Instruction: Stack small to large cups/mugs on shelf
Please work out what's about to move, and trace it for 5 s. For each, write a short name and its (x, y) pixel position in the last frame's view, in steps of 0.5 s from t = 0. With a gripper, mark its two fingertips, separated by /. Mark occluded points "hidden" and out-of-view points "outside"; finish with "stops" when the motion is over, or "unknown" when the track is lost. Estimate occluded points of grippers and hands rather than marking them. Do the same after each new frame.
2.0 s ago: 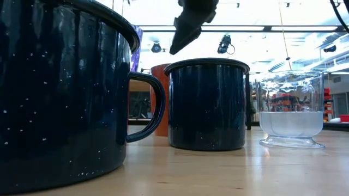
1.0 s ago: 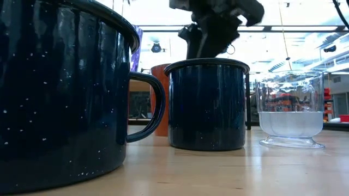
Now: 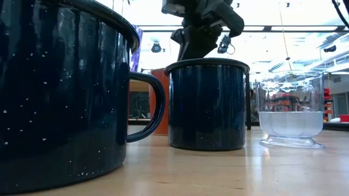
orange mug with white handle: (172, 101) (171, 101) (160, 95) (154, 68) (157, 50) (162, 48) (167, 55) stops
robot's right gripper: (179, 74)/(178, 74) (177, 75)/(177, 75) (168, 67)/(167, 67) (158, 36)/(158, 37) (159, 16)/(159, 17) (164, 25)/(164, 25) (167, 33)/(167, 33) (168, 39)/(168, 39) (167, 37)/(167, 38) stops

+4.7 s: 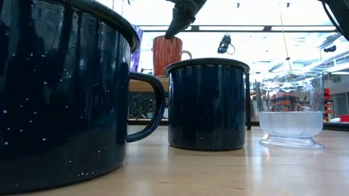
robot's right gripper: (166, 37)/(166, 37) (165, 36)/(165, 37) (165, 32)/(166, 34) (185, 31)/(187, 34) (194, 58)/(196, 59) (186, 68)/(188, 69) (184, 66)/(186, 66) (192, 64)/(194, 65) (189, 64)/(192, 65) (187, 63)/(190, 63) (191, 66)/(193, 66)

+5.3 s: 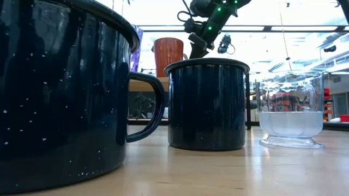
orange mug with white handle: (169, 58) (169, 58) (168, 58) (166, 58) (165, 58) (164, 58) (164, 58) (164, 58) (163, 57) stops
robot's right gripper: (189, 64)/(191, 64) (184, 60)/(186, 60) (190, 66)/(192, 66) (184, 68)/(186, 68) (181, 66)/(184, 65) (184, 66)/(186, 66) (183, 67)/(185, 67) (180, 64)/(181, 64) (176, 61)/(178, 61) (173, 59)/(175, 59) (174, 60)/(175, 60)

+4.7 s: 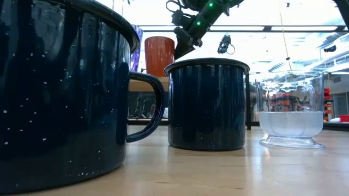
robot's right gripper: (173, 58)/(174, 59) (180, 65)/(182, 65) (177, 61)/(178, 62) (160, 67)/(161, 67) (162, 69)/(163, 69) (173, 67)/(174, 66) (169, 54)/(170, 55) (173, 13)/(172, 27) (196, 3)/(191, 30) (195, 48)/(192, 62) (195, 76)/(193, 82)

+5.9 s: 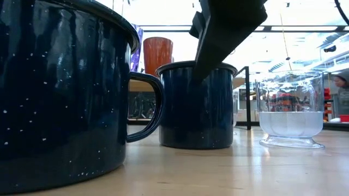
dark blue enamel mug: (196, 105) (202, 84) (203, 60) (194, 29) (198, 33) (195, 53) (194, 56) (194, 59) (193, 61) stops
robot's right gripper: (201, 82)/(199, 82) (208, 32)/(206, 33) (209, 37)/(207, 38) (203, 11)/(202, 10) (208, 20)/(207, 20) (202, 41)/(201, 41) (198, 47)/(198, 47) (199, 50)/(197, 49) (201, 51)/(199, 50) (203, 53)/(199, 50) (199, 51)/(196, 49)

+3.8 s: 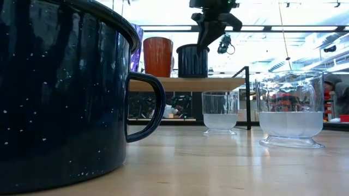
robot's left gripper: (94, 59)/(93, 58) (94, 59)/(93, 58) (94, 58)/(93, 58) (94, 58)/(93, 58) (94, 58)/(93, 58) (94, 58)/(93, 58) (89, 59)/(89, 58) (56, 48)/(55, 47) (29, 34)/(26, 33) outside (1, 14)/outside
robot's right gripper: (200, 50)/(198, 50) (202, 52)/(199, 50) (200, 52)/(197, 49) (198, 50)/(195, 48) (199, 36)/(197, 34) (171, 17)/(172, 22) outside/(120, 1) outside outside/(164, 5) (200, 7)/(198, 16) (228, 2)/(226, 11)

